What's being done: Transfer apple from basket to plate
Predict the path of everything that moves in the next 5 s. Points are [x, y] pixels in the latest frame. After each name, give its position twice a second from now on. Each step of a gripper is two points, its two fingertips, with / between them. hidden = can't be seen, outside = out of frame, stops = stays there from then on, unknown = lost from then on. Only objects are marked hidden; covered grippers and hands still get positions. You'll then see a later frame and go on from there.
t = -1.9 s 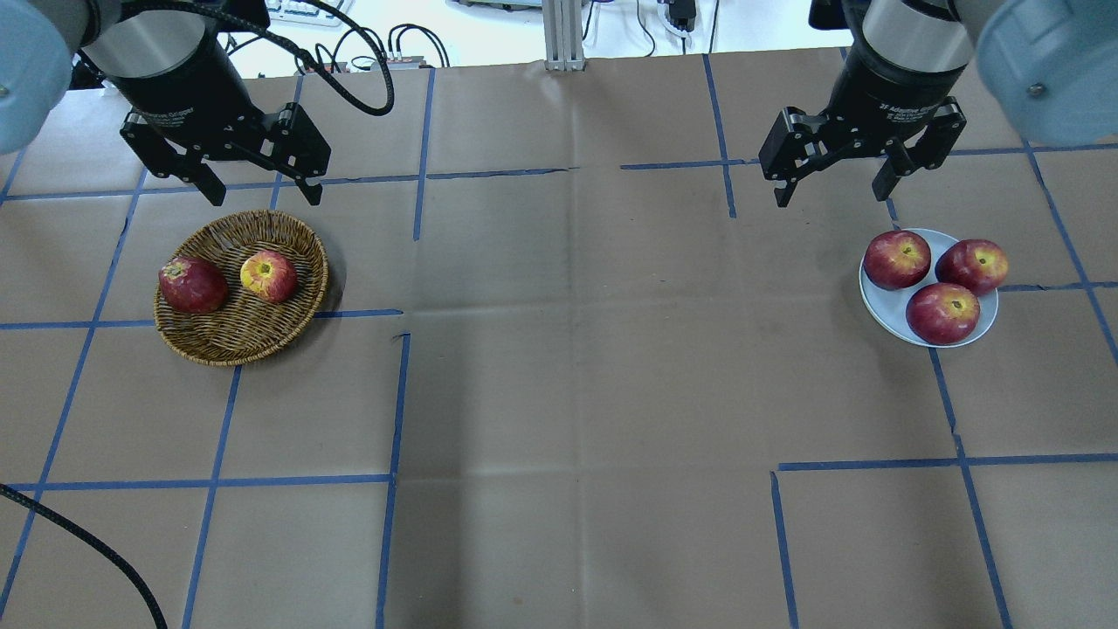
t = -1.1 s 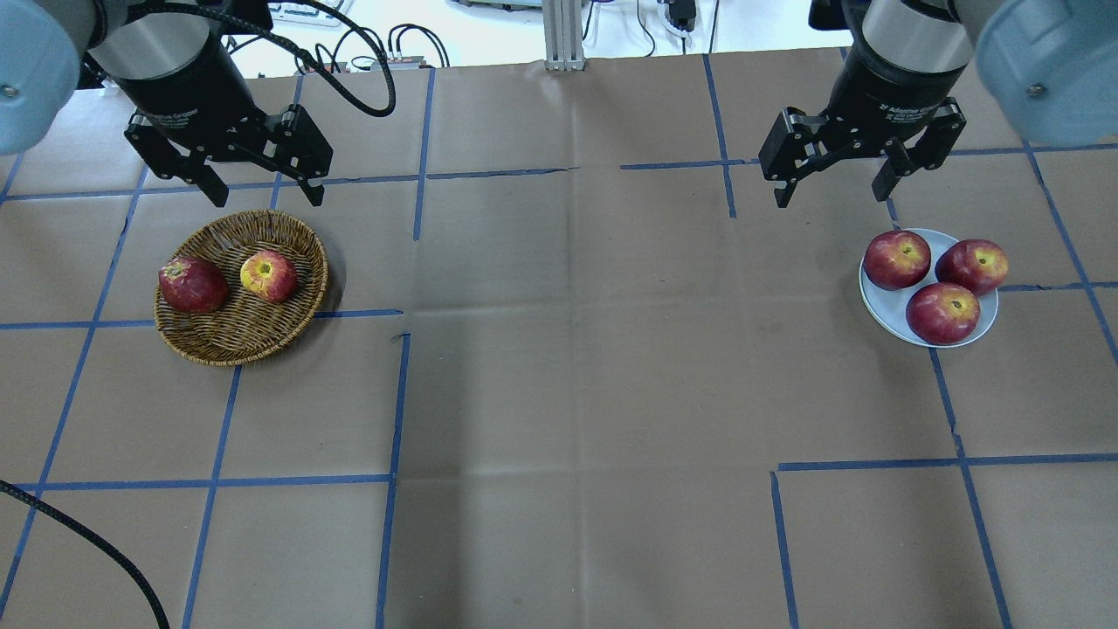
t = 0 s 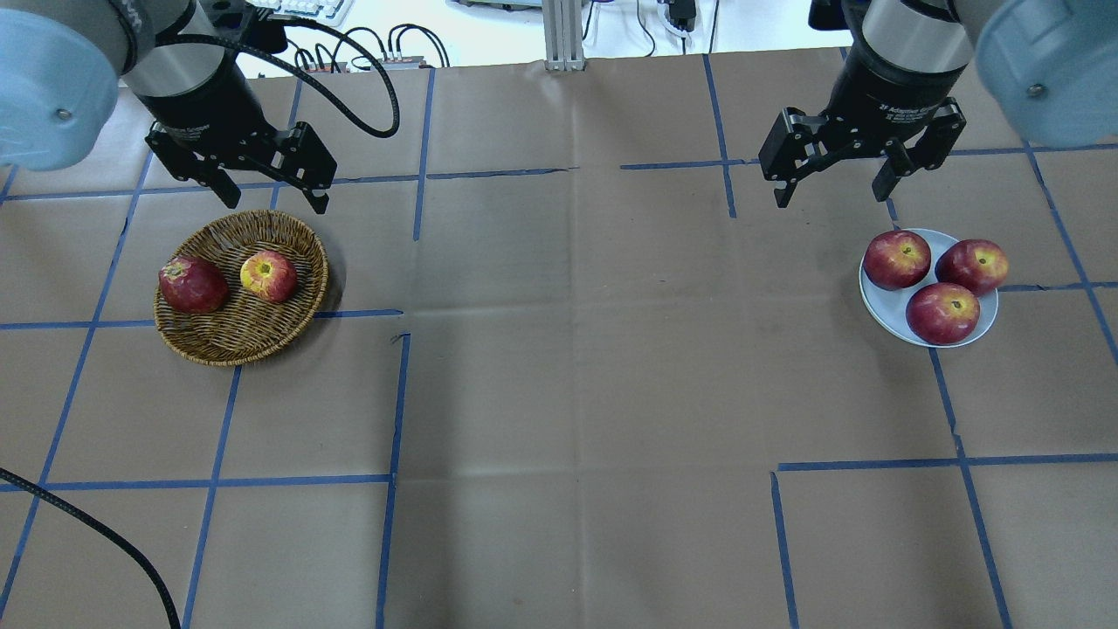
red-yellow apple: [267, 276] [267, 276] [267, 276] [267, 276] [267, 276] [267, 276] [251, 270] [349, 260] [457, 250] [543, 255] [571, 271]
robot's left gripper: [239, 201]/[319, 206] [216, 198]/[287, 207] [206, 194]/[267, 204] [231, 227]/[287, 236] [239, 259]/[293, 267] [246, 276]/[299, 282] [244, 277]/[280, 282] [264, 237]/[304, 239] [420, 236]/[461, 233] [534, 261]/[572, 256] [551, 277]/[587, 272]

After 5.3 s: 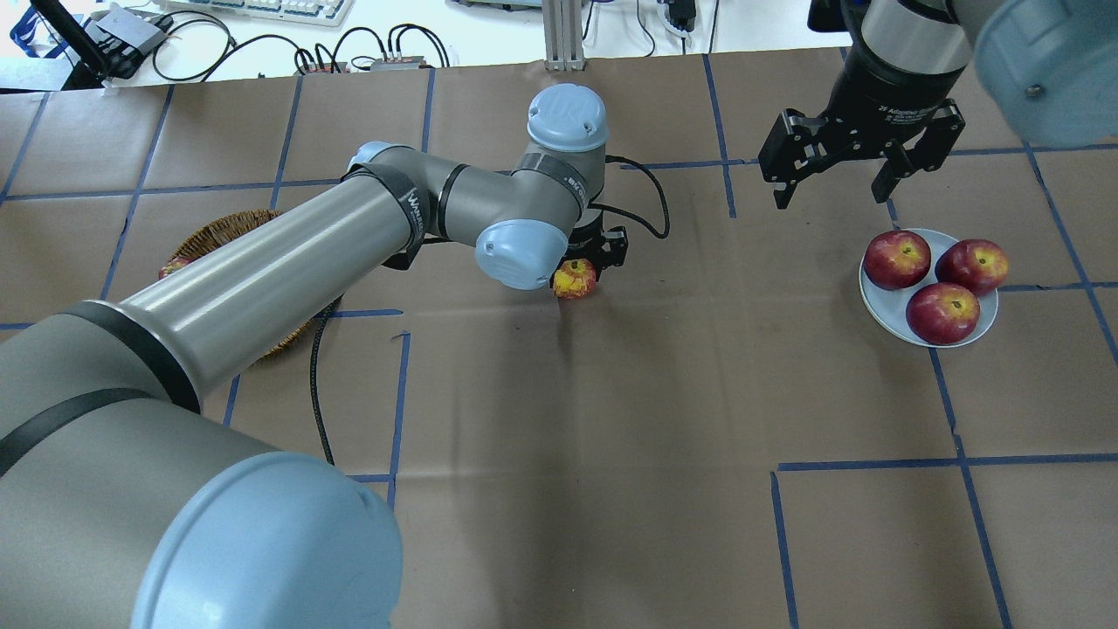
robot's left gripper: [553, 279]/[591, 275] [543, 268]/[602, 260] [434, 214]/[510, 211] [277, 197]/[365, 197] [262, 196]/[350, 196] stops
robot's right gripper: [783, 201]/[872, 196] [782, 206]/[871, 201] [782, 206]/[871, 201] [761, 198]/[850, 195] [618, 192]/[698, 190] [546, 223]/[614, 219] [547, 249]/[610, 245] [547, 272]/[605, 269] [541, 280]/[599, 276] [542, 275]/[598, 271] [554, 270]/[589, 268]

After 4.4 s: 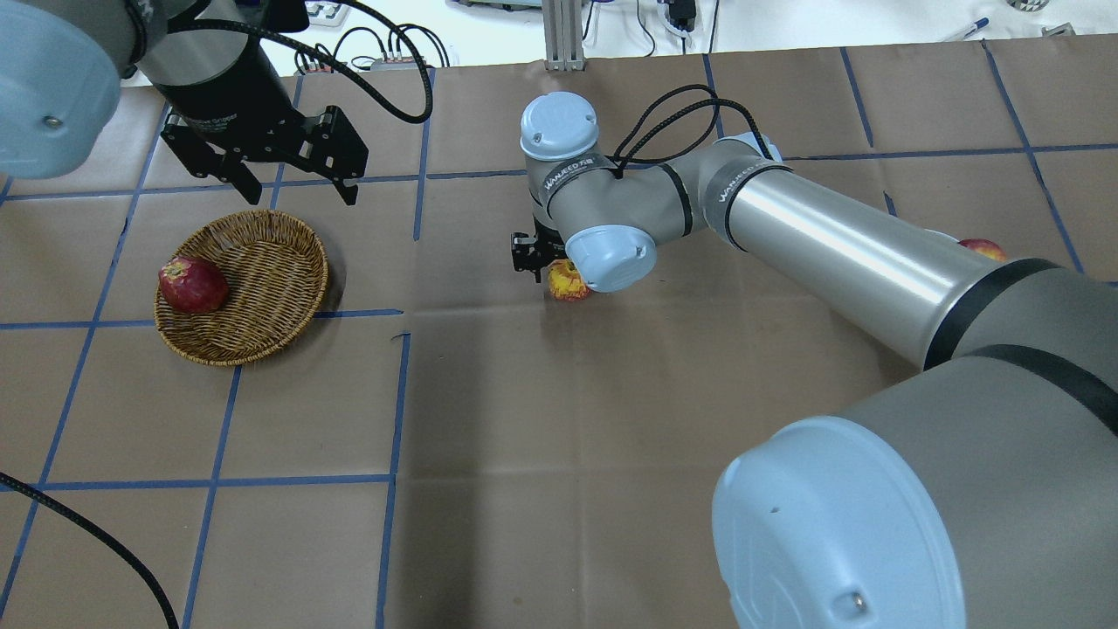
red-yellow apple: [571, 276] [580, 260] [597, 242] [729, 212] [882, 216] [962, 238] [962, 244] [967, 253] stops
robot's left gripper: [263, 198]/[350, 198] [261, 198]/[349, 197] [260, 200]/[348, 200] [261, 201]/[349, 201] [260, 201]/[348, 201] [260, 200]/[348, 201] [262, 200]/[349, 201] [262, 201]/[350, 201] [263, 203]/[350, 203] [264, 217]/[350, 218] [264, 221]/[350, 222]
robot's right gripper: [541, 275]/[599, 271] [553, 273]/[589, 271] [578, 242]/[615, 240] [700, 209]/[740, 206] [860, 220]/[898, 212] [930, 239]/[965, 230] [932, 245]/[965, 236] [940, 256]/[974, 247] [936, 265]/[972, 255] [934, 249]/[993, 232] [927, 200]/[996, 183]

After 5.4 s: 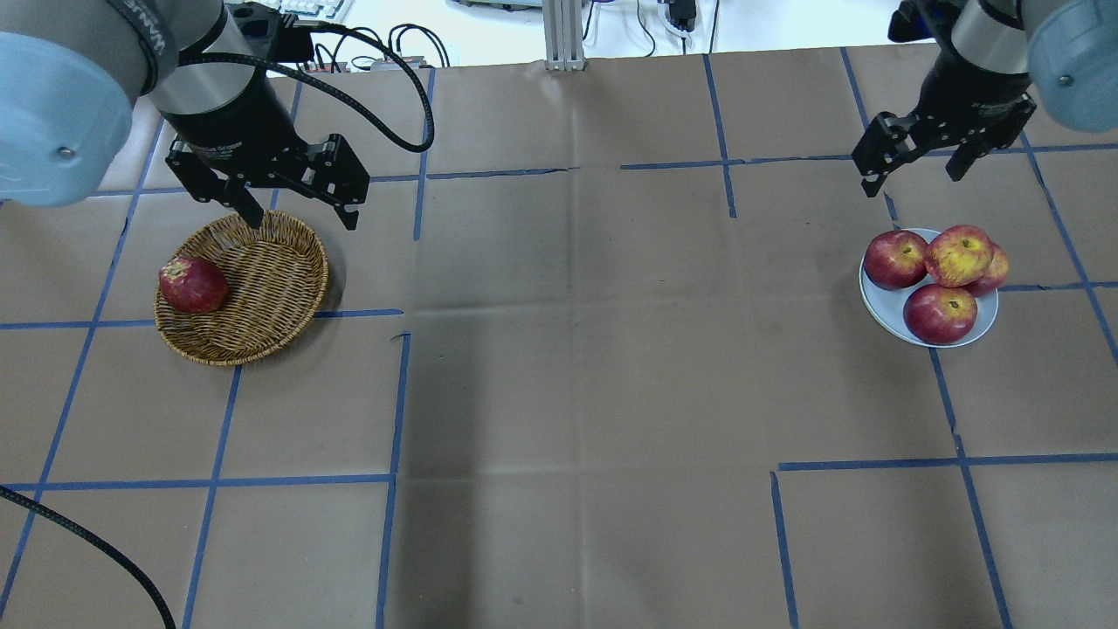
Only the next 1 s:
robot's right gripper: [869, 189]/[948, 174] [776, 200]/[860, 190] [768, 196]/[854, 186]

